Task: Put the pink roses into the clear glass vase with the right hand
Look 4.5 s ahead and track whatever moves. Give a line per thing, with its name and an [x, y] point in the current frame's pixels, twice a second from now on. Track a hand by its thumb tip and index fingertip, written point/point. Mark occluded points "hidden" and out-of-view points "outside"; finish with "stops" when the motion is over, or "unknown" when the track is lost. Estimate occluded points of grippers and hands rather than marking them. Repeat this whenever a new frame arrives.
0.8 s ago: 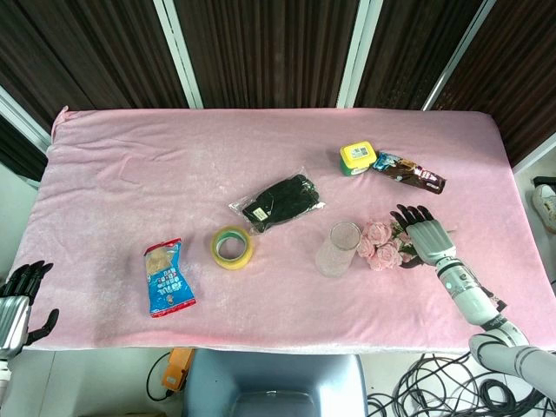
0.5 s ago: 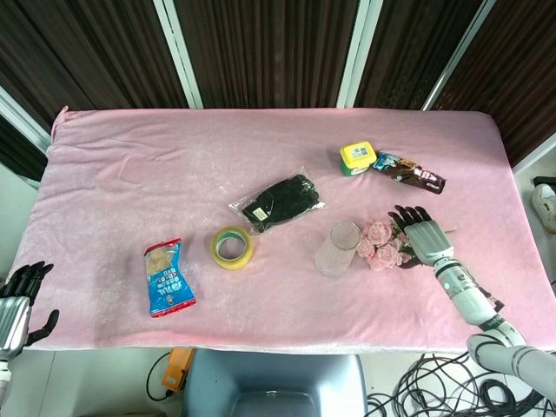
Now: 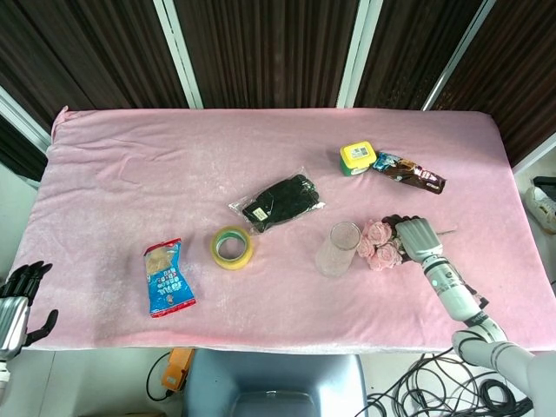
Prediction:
pink rose bouquet: [393, 244] [399, 230] [407, 215] [389, 216] [376, 213] [370, 207] [359, 207] [348, 217] [344, 221] [343, 222]
left robot hand: [56, 311]/[51, 264] [52, 310]/[48, 264] [53, 311]/[49, 265] [50, 311]/[46, 265] [48, 311]/[43, 265] [47, 310]/[41, 264] [46, 309]/[39, 263] [47, 310]/[40, 264] [49, 310]/[44, 264] [52, 310]/[48, 264]
right robot hand: [400, 256]/[384, 221] [407, 242]/[403, 208] [423, 230]/[413, 188] [406, 229]/[391, 181] [392, 224]/[377, 181] [386, 217]/[370, 177] [376, 219]/[360, 177] [365, 238]/[349, 174] [378, 262]/[376, 190] [412, 279]/[427, 214]

